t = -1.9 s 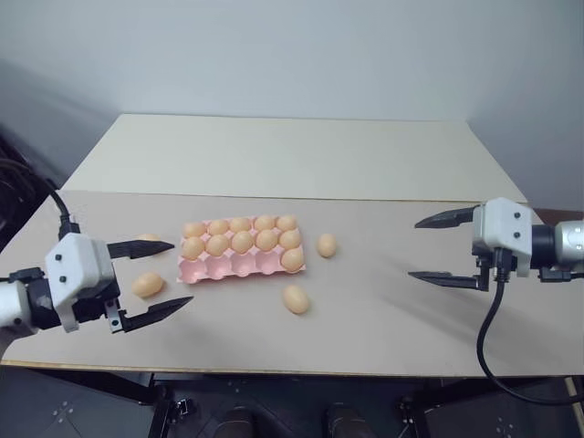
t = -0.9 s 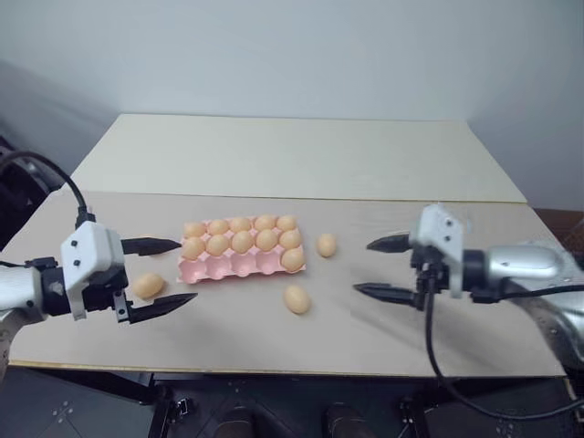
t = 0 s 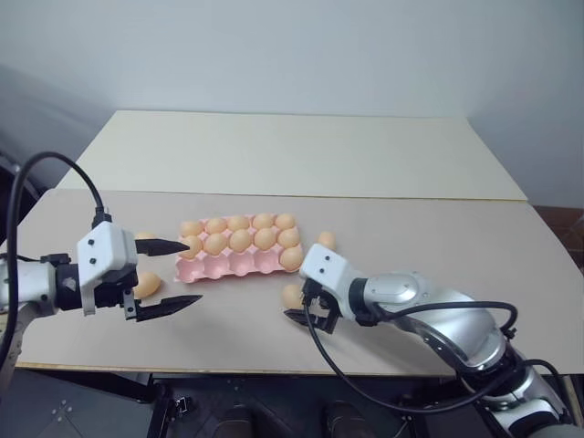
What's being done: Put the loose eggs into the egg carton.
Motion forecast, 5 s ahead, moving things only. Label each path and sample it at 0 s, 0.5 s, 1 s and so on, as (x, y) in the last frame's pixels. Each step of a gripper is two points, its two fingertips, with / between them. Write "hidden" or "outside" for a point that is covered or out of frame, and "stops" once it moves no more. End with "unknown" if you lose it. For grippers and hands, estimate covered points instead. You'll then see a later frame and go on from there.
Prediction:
brown egg: (293, 297) (288, 300) (286, 290) (256, 242) (258, 255) (261, 260) stops
brown egg: (326, 243) (321, 243) (320, 242) hidden (320, 243) (322, 243) (320, 243) (319, 243) (320, 243) (320, 242) (314, 233)
left gripper: (191, 247)/(203, 296) (187, 254)/(201, 301) (156, 263)/(174, 308) (142, 267)/(161, 310) (145, 267)/(163, 312) (154, 260)/(170, 307) (168, 254)/(182, 302) (180, 251)/(193, 299) (186, 251)/(199, 298) (187, 254)/(201, 300) (182, 256)/(196, 302)
right gripper: (302, 279)/(283, 312) (291, 286)/(275, 313) (291, 282)/(280, 301) (262, 235)/(250, 253) (259, 240)/(240, 265) (291, 237)/(272, 270) (342, 234)/(325, 270) (357, 231)/(336, 264) (335, 229)/(315, 253) (322, 231)/(306, 249) (315, 224)/(299, 242)

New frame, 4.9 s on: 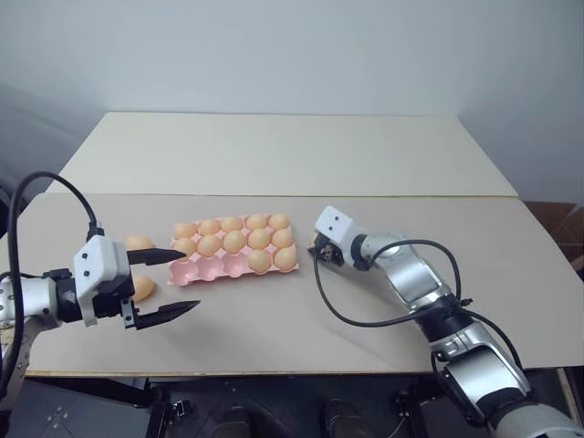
brown egg: (320, 241) (287, 201) (252, 230) (228, 259) (230, 262) (232, 263) (234, 262) (235, 262) (235, 262) (239, 261) (240, 261)
brown egg: (138, 288) (133, 291) (133, 291) (130, 292) (131, 292) (135, 291) (138, 289) (139, 287) (141, 289) (132, 270) (166, 249)
left gripper: (187, 255)/(201, 301) (160, 262)/(178, 305) (150, 263)/(170, 305) (142, 262)/(163, 304) (143, 263)/(164, 303) (139, 274)/(162, 314) (128, 272)/(157, 308) (134, 270)/(162, 299) (150, 275)/(168, 293) (149, 254)/(161, 269) (184, 233)/(194, 249)
right gripper: (322, 233)/(307, 249) (288, 189)/(270, 212) (252, 218)/(236, 244) (220, 234)/(207, 274) (226, 231)/(217, 273) (295, 248)/(291, 294) (324, 257)/(322, 304) (326, 257)/(322, 302) (329, 253)/(321, 297) (329, 250)/(319, 293) (332, 246)/(317, 288)

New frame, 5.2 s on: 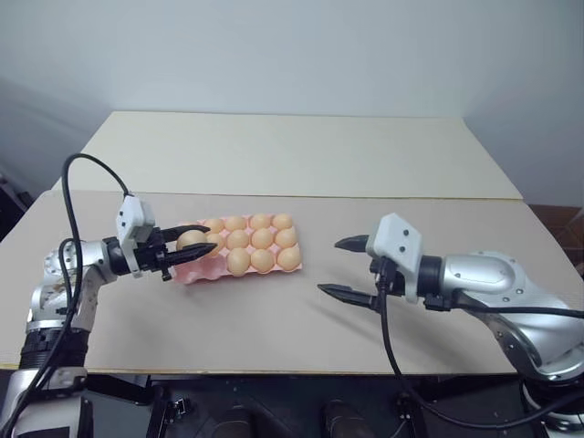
brown egg: (193, 244) (203, 253) (213, 265) (215, 264) stops
brown egg: hidden hidden hidden hidden hidden (150, 242) (151, 238) (153, 234) (154, 235) (159, 242) (170, 249)
left gripper: (211, 229)/(218, 245) (219, 239)/(224, 256) (217, 236)/(224, 261) (176, 237)/(192, 258) (136, 238)/(159, 256) (99, 224)/(130, 237) (121, 226)/(147, 237) (143, 228)/(164, 236) (154, 230)/(172, 240) (162, 236)/(177, 253) (171, 237)/(184, 260)
right gripper: (334, 245)/(317, 286) (338, 244)/(318, 284) (338, 244)/(318, 284) (331, 249)/(317, 292) (325, 253)/(316, 299) (320, 256)/(316, 304) (327, 256)/(320, 302) (334, 255)/(324, 301) (337, 253)/(326, 298) stops

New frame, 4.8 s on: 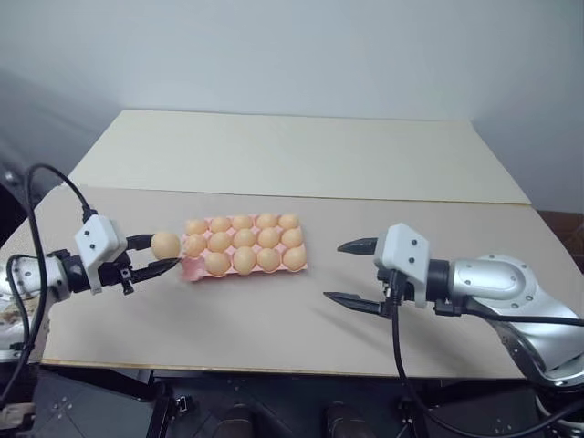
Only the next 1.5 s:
brown egg: (166, 245) (175, 254) (184, 262) (189, 268)
left gripper: (169, 237)/(182, 258) (174, 237)/(186, 261) (179, 236)/(191, 265) (175, 225)/(189, 258)
right gripper: (337, 249)/(323, 293) (336, 254)/(323, 299) (335, 258)/(322, 305) (335, 261)/(322, 308)

